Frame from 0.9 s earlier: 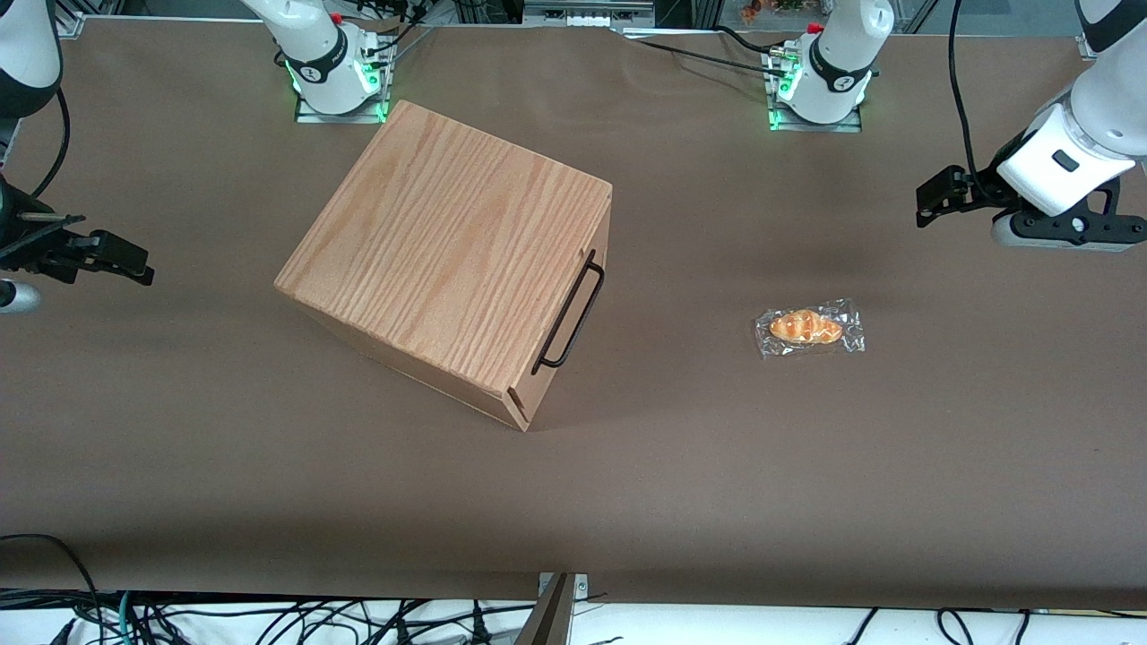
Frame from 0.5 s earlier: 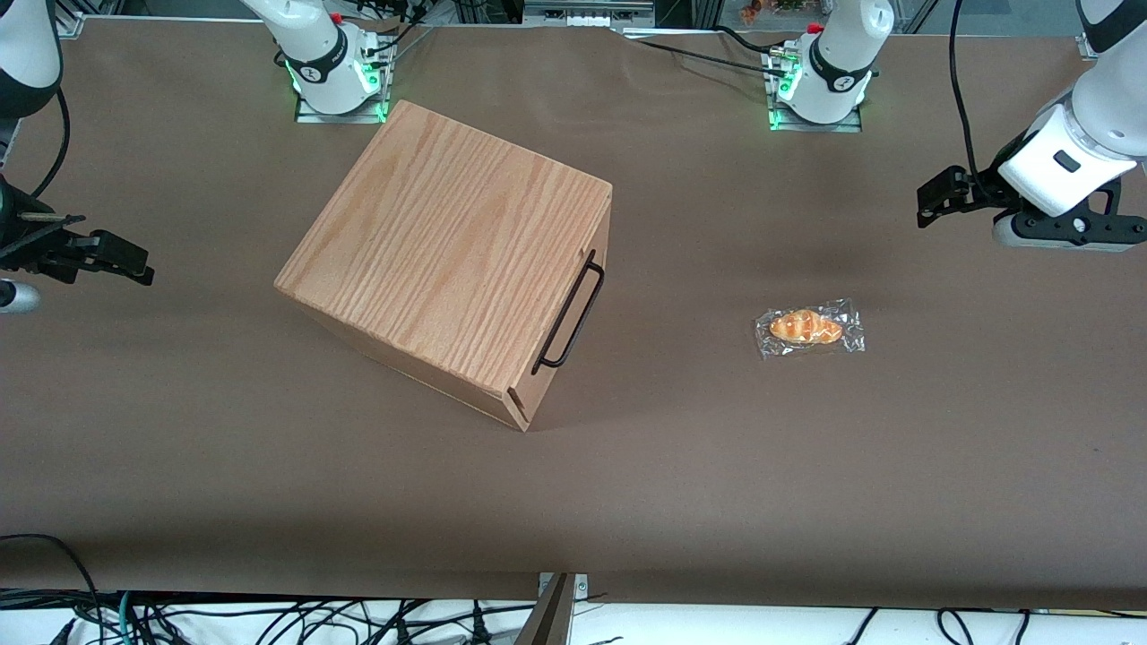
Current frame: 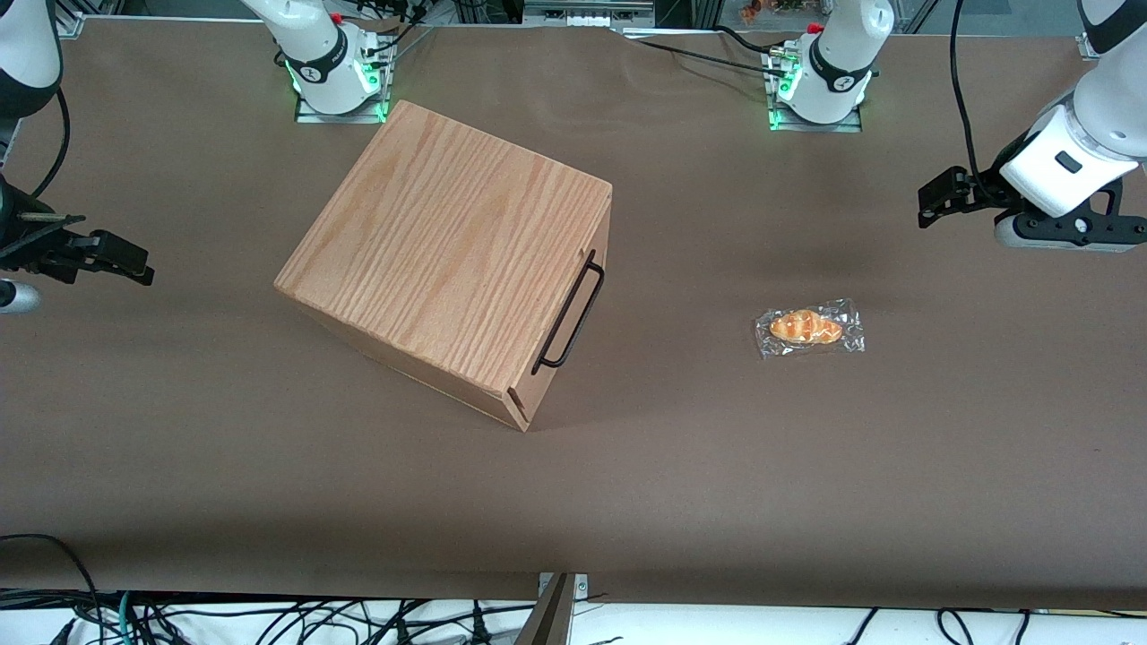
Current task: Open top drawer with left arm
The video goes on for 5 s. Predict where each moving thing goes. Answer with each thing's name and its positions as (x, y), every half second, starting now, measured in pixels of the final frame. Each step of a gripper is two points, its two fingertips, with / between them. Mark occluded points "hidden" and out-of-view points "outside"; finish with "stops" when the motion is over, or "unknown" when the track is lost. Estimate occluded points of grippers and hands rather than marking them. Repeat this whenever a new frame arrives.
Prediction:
wooden top drawer with black handle: (475, 269) (475, 269) (475, 269) (475, 269) (475, 269) (475, 269) (475, 269) (475, 269) (476, 269) (481, 271) (511, 284)
gripper: (924, 220)/(995, 224) (924, 220)/(995, 224) (922, 219)/(993, 223) (845, 209)/(912, 222) (720, 256)/(778, 280) (626, 282)/(679, 309) (584, 298)/(635, 324) (567, 307)/(617, 332) (572, 311)/(622, 337) (577, 316)/(626, 341) (606, 331)/(656, 356)

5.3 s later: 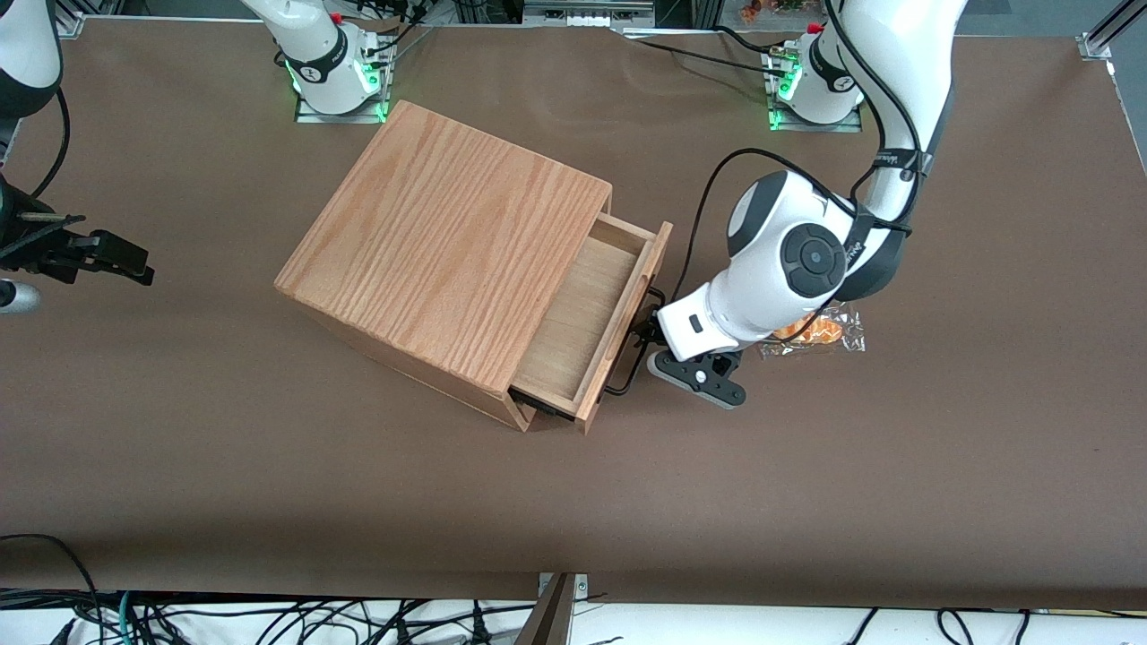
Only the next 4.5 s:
wooden top drawer with black handle: (538, 296) (566, 306) (580, 312) (591, 317) stops
gripper: (638, 343)/(688, 367) (663, 352)/(714, 375) (695, 363)/(746, 386) (695, 363)/(746, 385) (689, 354)/(738, 370) (724, 322)/(774, 339) (844, 264)/(912, 283) (907, 247)/(981, 259) (921, 228)/(993, 236) (918, 228)/(989, 235)

